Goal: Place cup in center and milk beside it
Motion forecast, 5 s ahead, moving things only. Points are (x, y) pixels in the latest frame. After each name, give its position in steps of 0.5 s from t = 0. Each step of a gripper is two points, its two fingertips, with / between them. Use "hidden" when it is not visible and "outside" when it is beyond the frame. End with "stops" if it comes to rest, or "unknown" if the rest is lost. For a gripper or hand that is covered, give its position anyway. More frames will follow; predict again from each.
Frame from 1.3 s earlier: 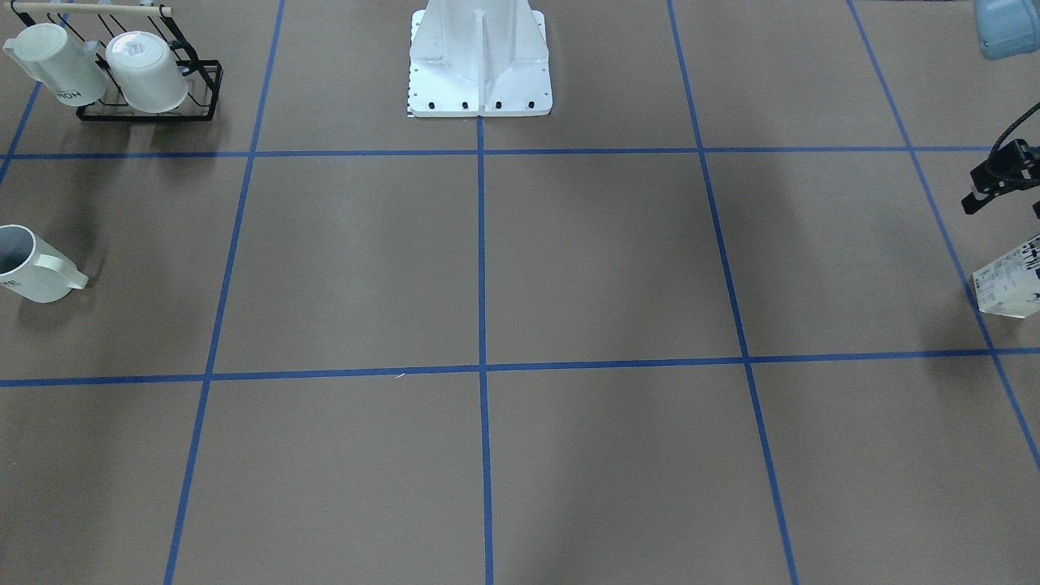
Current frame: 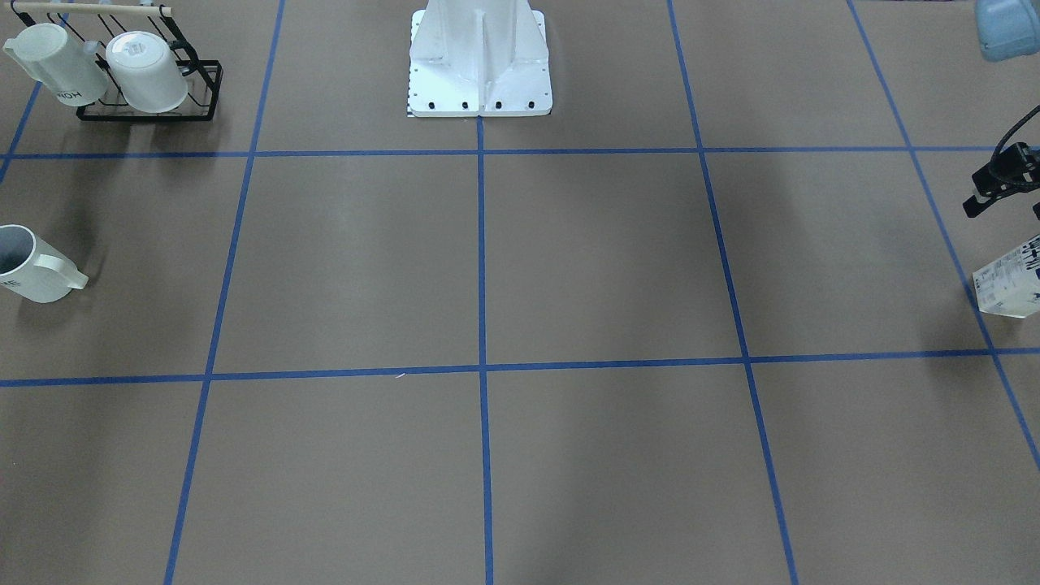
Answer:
white mug with dark interior: (32, 265) (32, 265) (32, 265) (32, 265) (32, 265) (32, 265) (32, 265) (40, 267) (49, 270) (157, 292) (349, 329)
robot's right gripper: outside outside outside outside outside outside (12, 262)/outside (19, 263)/outside (3, 273)/outside (101, 306)/(98, 308) (322, 348)/(320, 350)

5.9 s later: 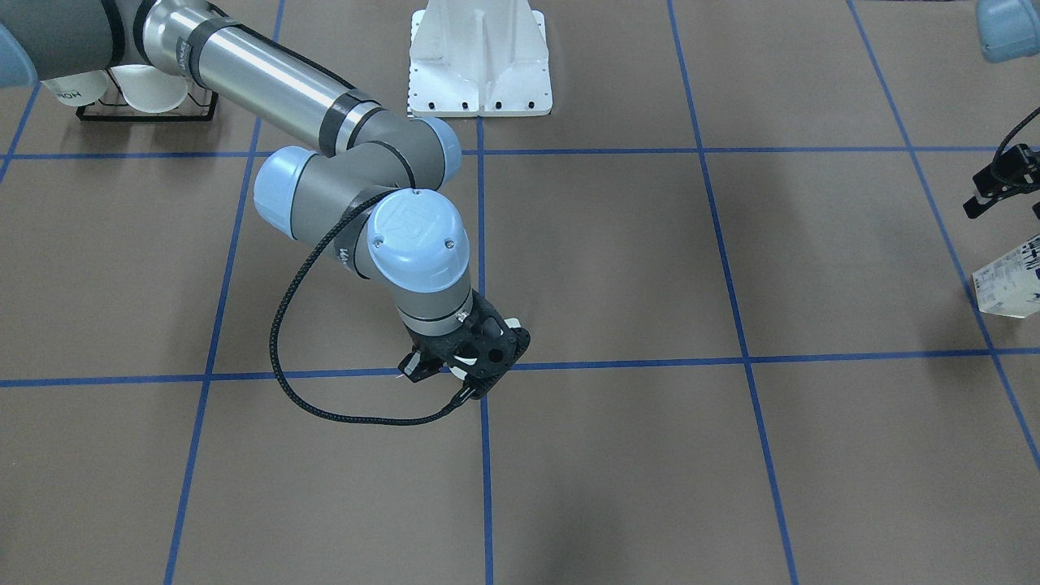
robot's left gripper: (1036, 216)/(971, 213) (1037, 214)/(972, 212) (1037, 214)/(972, 211) outside/(1008, 218) outside outside outside outside outside outside outside
robot's right gripper: (456, 365)/(454, 367) (463, 368)/(461, 370) (482, 361)/(462, 380) (453, 353)/(396, 398) (295, 303)/(225, 341) (266, 299)/(192, 334) (261, 297)/(188, 331) stops

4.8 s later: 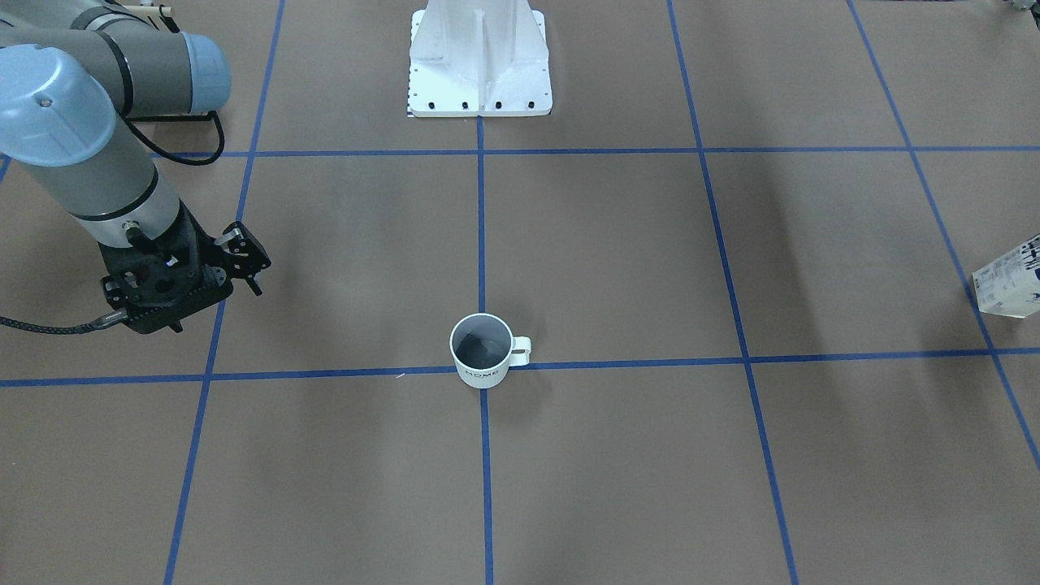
blue and white milk carton: (1020, 278) (1020, 277) (1019, 277) (967, 284) (855, 301) (743, 317) (649, 342) (589, 380) (563, 390) stops
robot's left gripper: outside outside outside outside outside (878, 280)/(834, 279) (651, 321)/(606, 323) (606, 373)/(561, 376) (589, 370)/(547, 373) (594, 373)/(533, 376) (623, 359)/(545, 360)
robot's right gripper: (257, 294)/(183, 328) (256, 294)/(183, 327) (257, 294)/(184, 327) (256, 293)/(183, 326) (188, 291)/(109, 319) (52, 256)/outside outside stops

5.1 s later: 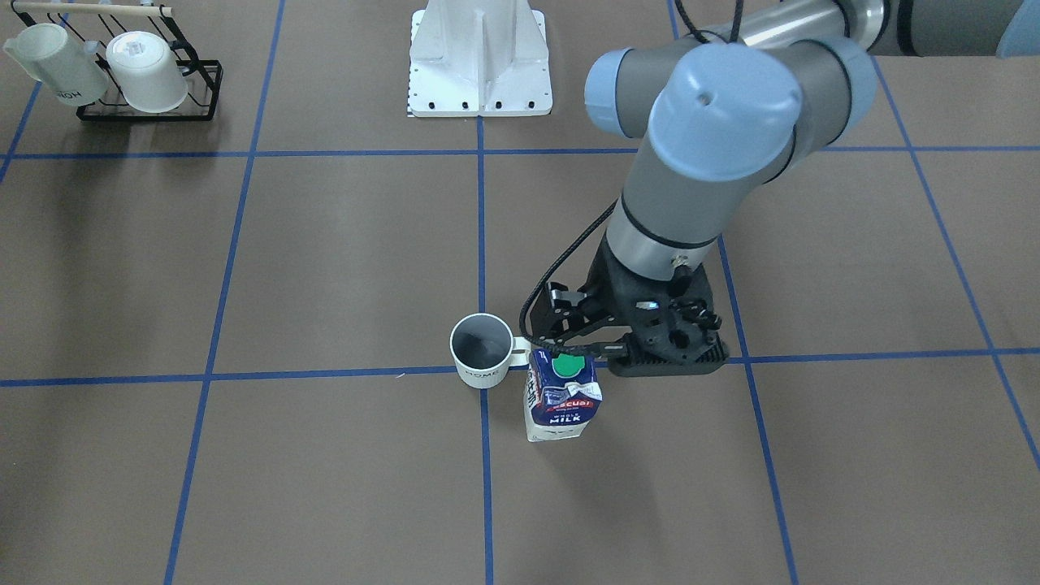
robot's left gripper: (637, 347)/(559, 348) (847, 263)/(768, 258) outside/(981, 221) outside/(1036, 198) outside/(1034, 195) stops

